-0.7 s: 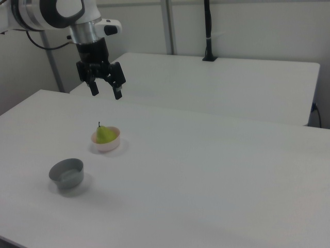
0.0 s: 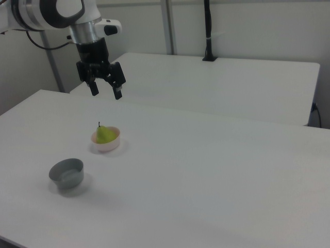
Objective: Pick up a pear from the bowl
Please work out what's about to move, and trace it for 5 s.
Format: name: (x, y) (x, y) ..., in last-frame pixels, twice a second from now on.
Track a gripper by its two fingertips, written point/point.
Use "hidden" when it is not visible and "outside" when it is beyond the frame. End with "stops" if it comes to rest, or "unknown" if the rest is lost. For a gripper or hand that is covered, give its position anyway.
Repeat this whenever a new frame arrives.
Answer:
gripper: (119, 98)/(98, 95) (119, 98)/(98, 95) (118, 98)/(97, 95) (116, 100)/(95, 97) (106, 100)/(85, 99) (109, 116)/(89, 115) (111, 128)/(91, 127) (112, 133)/(93, 132) (113, 136)/(94, 135) (114, 138)/(95, 137) (114, 139)/(97, 138)

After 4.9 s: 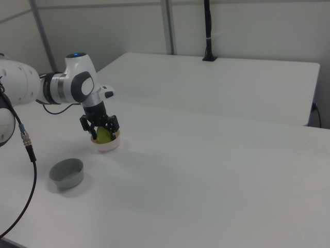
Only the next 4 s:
green pear: (105, 136) (108, 129) (112, 122) (115, 114) (132, 126) (147, 138) (151, 140) stops
gripper: (114, 139)/(97, 139) (114, 137)/(98, 136) (110, 122)/(94, 121) (121, 117)/(104, 117) (149, 129)/(131, 128) (156, 142)/(139, 141) (160, 144)/(143, 143) (163, 137)/(142, 137) (143, 113)/(121, 112)

